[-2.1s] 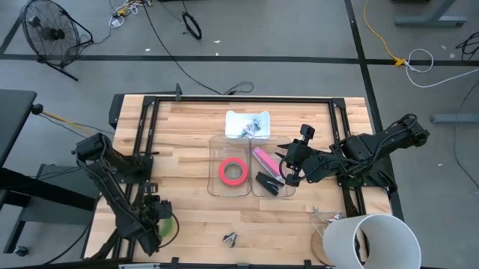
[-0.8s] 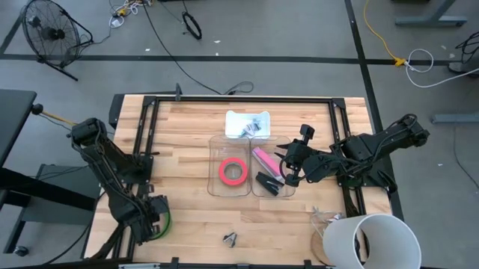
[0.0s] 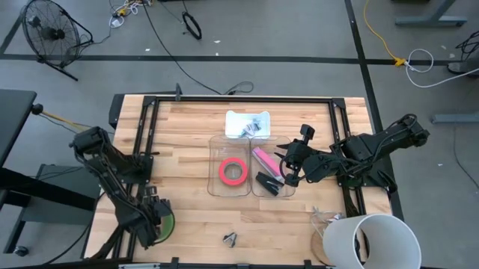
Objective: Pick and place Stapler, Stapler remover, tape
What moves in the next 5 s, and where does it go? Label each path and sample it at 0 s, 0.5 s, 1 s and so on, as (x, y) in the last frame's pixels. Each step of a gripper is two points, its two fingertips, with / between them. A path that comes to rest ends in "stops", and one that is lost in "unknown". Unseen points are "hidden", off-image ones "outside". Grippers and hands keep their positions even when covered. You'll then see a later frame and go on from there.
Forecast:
green tape roll: (159, 223) (160, 224) (163, 222) (171, 215) (202, 185) (225, 164) (229, 169) stops
robot's left gripper: (159, 206)/(160, 216) (161, 206)/(162, 213) (164, 209)/(165, 214) (167, 197)/(168, 201) (196, 169)/(198, 174) (221, 149)/(223, 153) (226, 156)/(227, 160) (227, 154)/(231, 163) (226, 151)/(230, 161) (221, 192)/(224, 203) (225, 228)/(227, 241)

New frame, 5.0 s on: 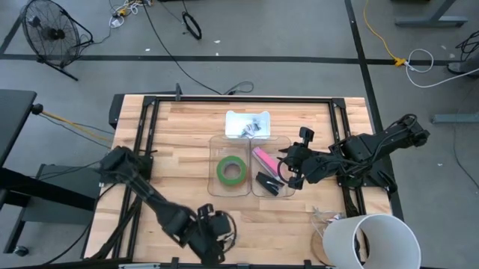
small metal staple remover: (231, 239) (231, 239) (231, 239) hidden hidden hidden hidden (242, 169) (243, 154) (244, 135) (245, 120)
robot's left gripper: (225, 228)/(227, 241) (223, 233)/(228, 244) (224, 230)/(230, 240) (224, 235)/(225, 237) (224, 232)/(225, 234) (220, 213)/(221, 216) (234, 188)/(234, 190) (238, 154)/(239, 156) (229, 116)/(230, 118) (237, 109)/(238, 111) (242, 120)/(243, 122)
robot's right gripper: (278, 157)/(279, 151) (278, 158)/(279, 152) (278, 158)/(279, 152) (278, 158)/(279, 152) (278, 158)/(279, 152) (279, 158)/(280, 152) (279, 158)/(280, 152) (286, 157)/(287, 151) stops

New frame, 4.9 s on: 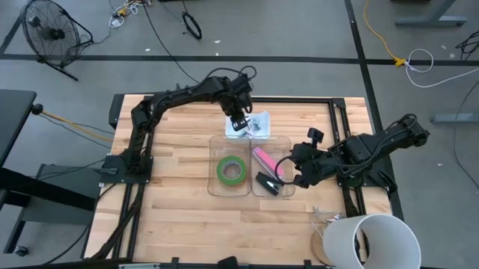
robot's left gripper: (242, 119)/(242, 121) (244, 117)/(245, 121) (237, 118)/(239, 125) (221, 119)/(221, 128) (211, 114)/(212, 124) (211, 109)/(212, 119) (185, 130)/(185, 140) (180, 142)/(179, 152) (186, 152)/(185, 161) (189, 151)/(188, 160) (188, 145)/(188, 154)
robot's right gripper: (289, 157)/(291, 152) (288, 156)/(290, 150) (288, 156)/(290, 150) (285, 150)/(287, 144) (270, 181)/(271, 175) (272, 171)/(271, 165) (274, 166)/(273, 161) (290, 155)/(290, 151) (297, 166)/(296, 162) (308, 160)/(306, 156) (308, 160)/(306, 156)

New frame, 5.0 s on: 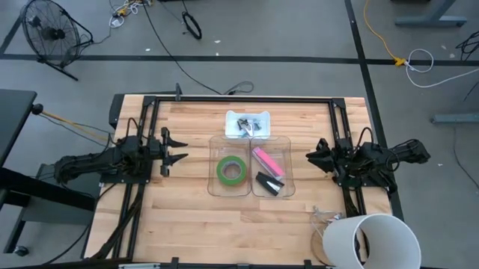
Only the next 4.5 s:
robot's left gripper: (188, 145)/(188, 154) (187, 137)/(188, 145) (188, 140)/(189, 149) (188, 155)/(187, 164) (188, 159)/(187, 168) stops

